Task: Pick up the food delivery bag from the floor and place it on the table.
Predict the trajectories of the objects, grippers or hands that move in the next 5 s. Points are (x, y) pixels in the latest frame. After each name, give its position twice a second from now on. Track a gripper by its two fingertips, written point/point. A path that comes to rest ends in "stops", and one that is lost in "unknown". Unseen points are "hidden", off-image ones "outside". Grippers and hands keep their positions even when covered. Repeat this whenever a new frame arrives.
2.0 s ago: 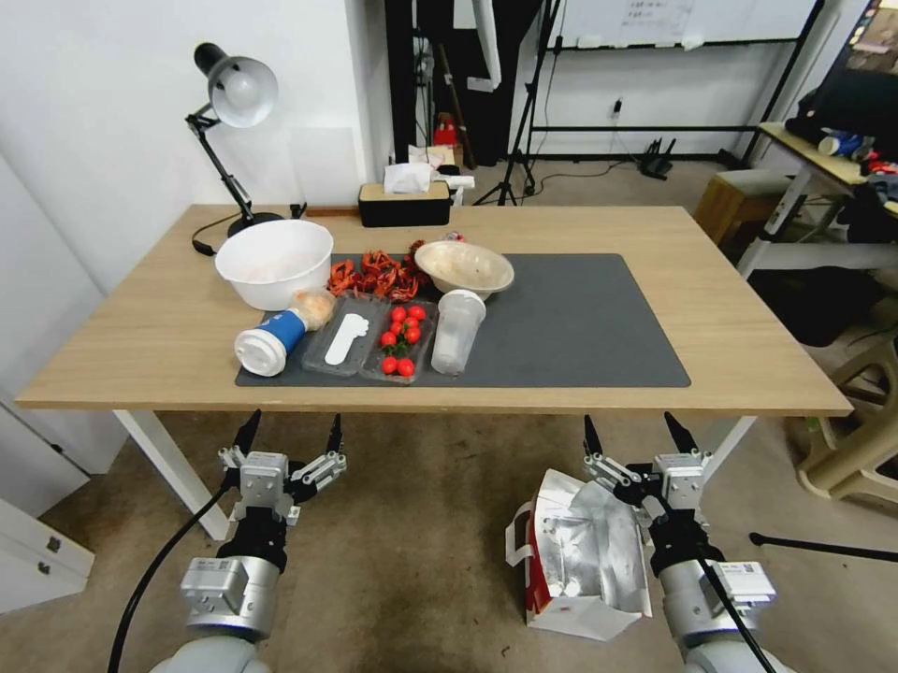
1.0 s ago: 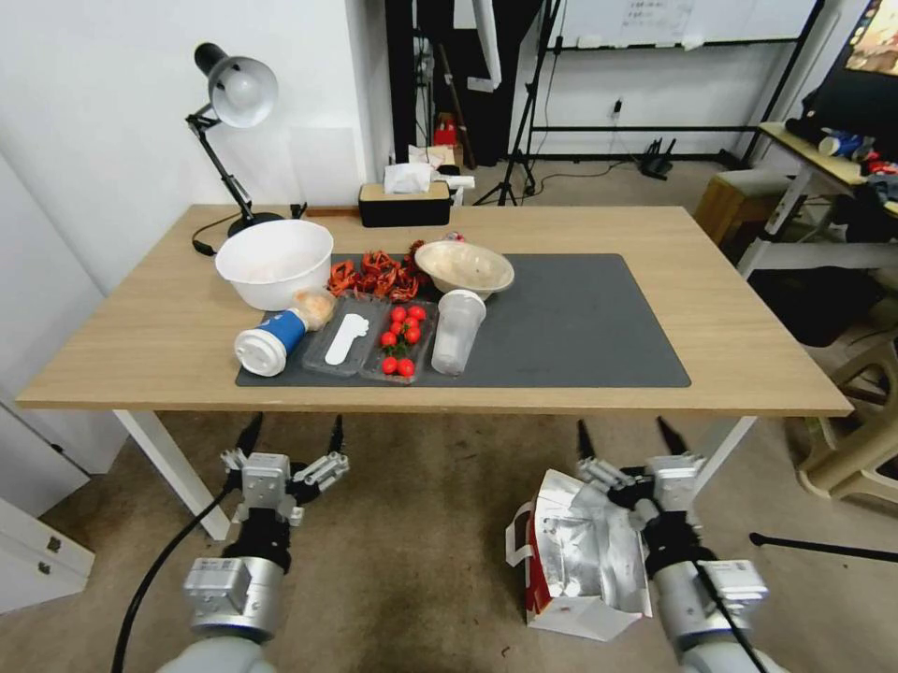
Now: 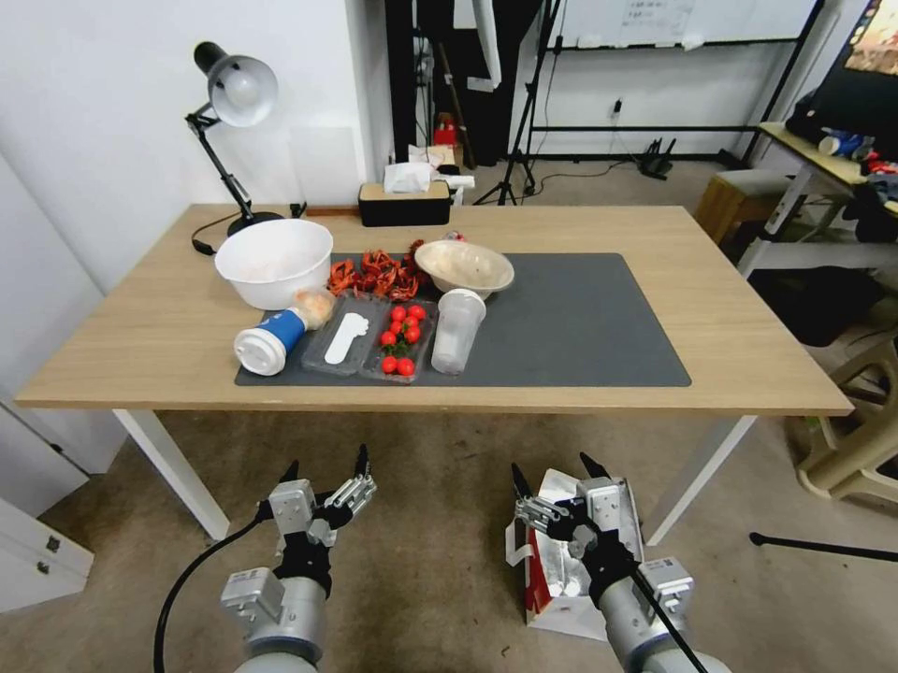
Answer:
red and white delivery bag: (585, 555) (586, 551) (589, 547) (591, 543) (594, 540) (597, 536) (599, 533) (602, 530) (606, 525) (609, 521) (613, 516)
robot's left gripper: (301, 462)/(365, 446) (296, 459)/(361, 443) (295, 455)/(360, 442) (296, 443)/(362, 435) (290, 444)/(357, 439) (270, 441)/(338, 439) stops
robot's right gripper: (581, 455)/(515, 466) (580, 459)/(515, 470) (584, 451)/(518, 463) (591, 443)/(523, 456) (589, 445)/(522, 459) (605, 445)/(538, 458) stops

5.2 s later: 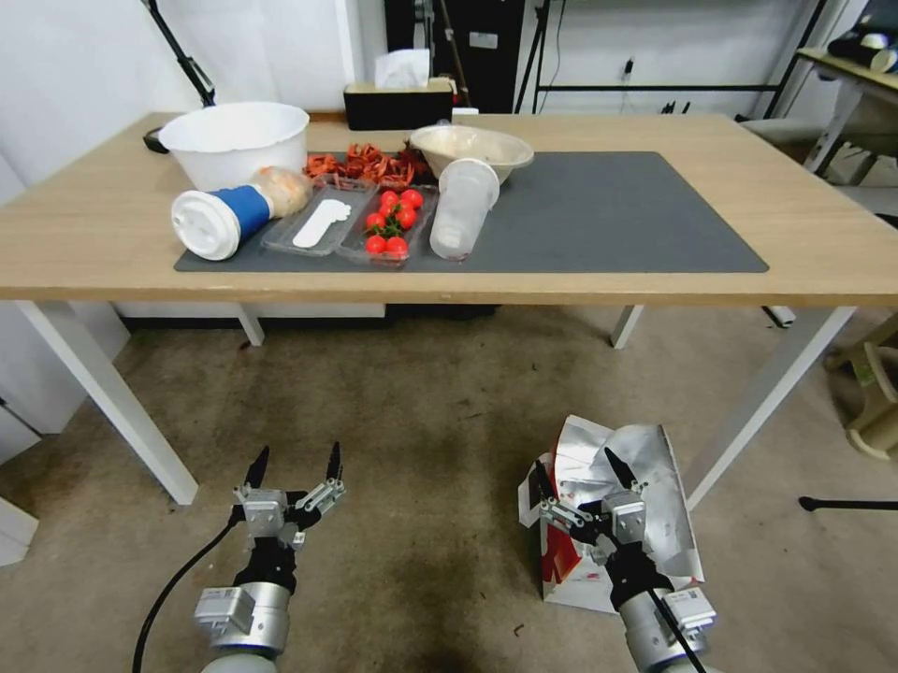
red and white delivery bag: (615, 515) (617, 510) (620, 506) (624, 501) (628, 496) (632, 491) stops
robot's right gripper: (605, 449)/(539, 461) (610, 455)/(544, 468) (612, 456)/(546, 468) (613, 456)/(547, 468) (614, 457)/(548, 468) (616, 457)/(549, 468) (616, 458)/(549, 469) (616, 459)/(549, 470) (669, 416)/(595, 428) (775, 441)/(700, 450) (745, 477)/(678, 485)

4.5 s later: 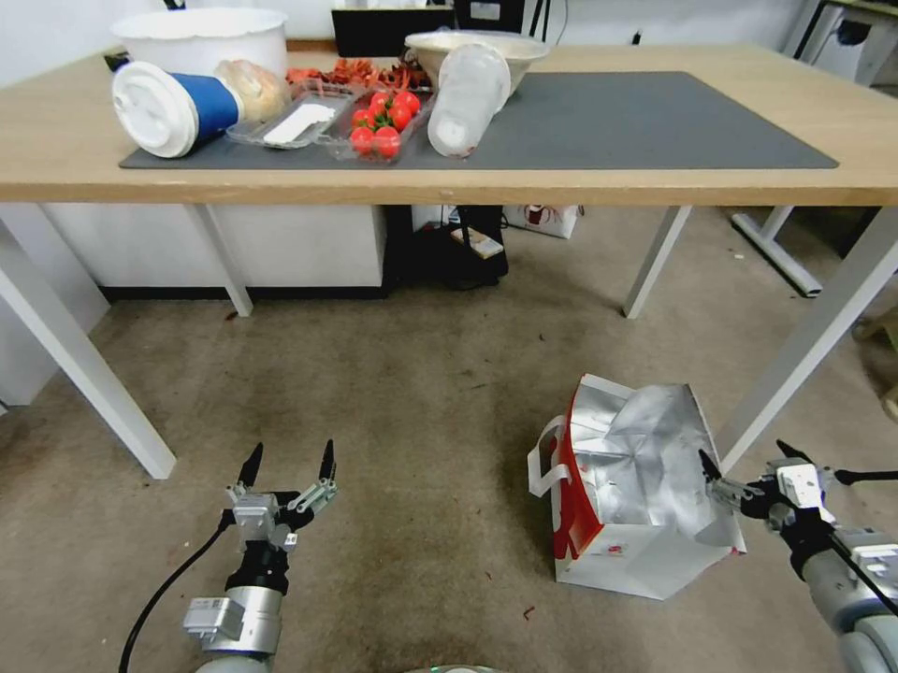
red and white delivery bag: (637, 487) (637, 487) (637, 487) (637, 487) (636, 487) (612, 474) (600, 497) (573, 529) (531, 549) (525, 558) (518, 564)
robot's left gripper: (265, 444)/(332, 441) (262, 445)/(329, 442) (263, 444)/(329, 440) (256, 443)/(323, 439) (250, 442)/(318, 438) (246, 441)/(314, 436) (242, 438)/(311, 433) (236, 438)/(306, 432) (233, 438)/(303, 430) (229, 439)/(298, 429) (226, 439)/(296, 429)
robot's right gripper: (775, 441)/(700, 450) (745, 477)/(678, 485) (744, 488)/(676, 493) (735, 494)/(681, 496) (714, 500)/(696, 501) (696, 486)/(696, 486) (659, 428)/(659, 429) (615, 397)/(615, 397) (568, 421)/(568, 422) (559, 431)/(559, 431) (551, 442)/(551, 442)

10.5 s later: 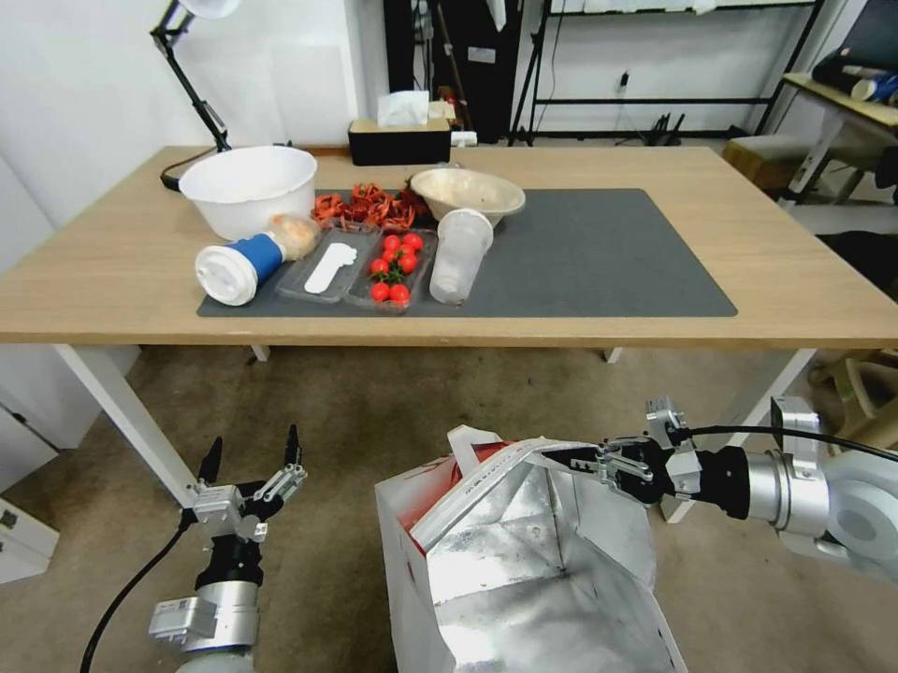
red and white delivery bag: (522, 572) (522, 572) (522, 572) (522, 572) (522, 572) (522, 572) (522, 573) (522, 573) (522, 573) (534, 556) (548, 534)
robot's left gripper: (224, 438)/(295, 426) (224, 437)/(295, 426) (224, 437)/(295, 425) (223, 436)/(294, 424) (222, 436)/(293, 424) (220, 435)/(292, 423) (219, 435)/(291, 423) (213, 437)/(285, 422) (208, 437)/(280, 421) stops
robot's right gripper: (547, 453)/(547, 453) (547, 453)/(547, 454) (547, 454)/(547, 454) (547, 454)/(547, 454) (547, 455)/(547, 455) (546, 455)/(546, 455) (545, 457)/(545, 457) (545, 456)/(545, 456) (545, 457)/(545, 458) (545, 456)/(545, 456) (571, 418)/(571, 418)

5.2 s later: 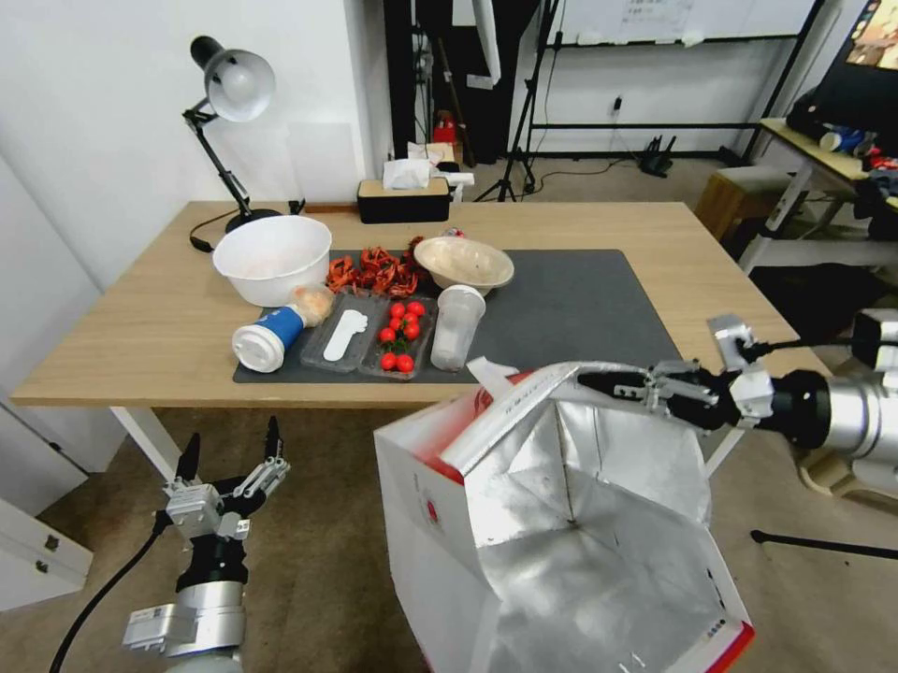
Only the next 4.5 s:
red and white delivery bag: (554, 526) (574, 386) (617, 280) (675, 257) (702, 272) (718, 265) (694, 265) (688, 263) (691, 265) (693, 272)
robot's right gripper: (584, 384)/(584, 385) (622, 267)/(622, 267) (739, 119)/(739, 119) (790, 186)/(790, 186) (804, 198)/(804, 198) (813, 188)/(813, 188) (777, 196)/(777, 196) (756, 202)/(755, 202) (768, 192)/(754, 169) (822, 194)/(776, 164)

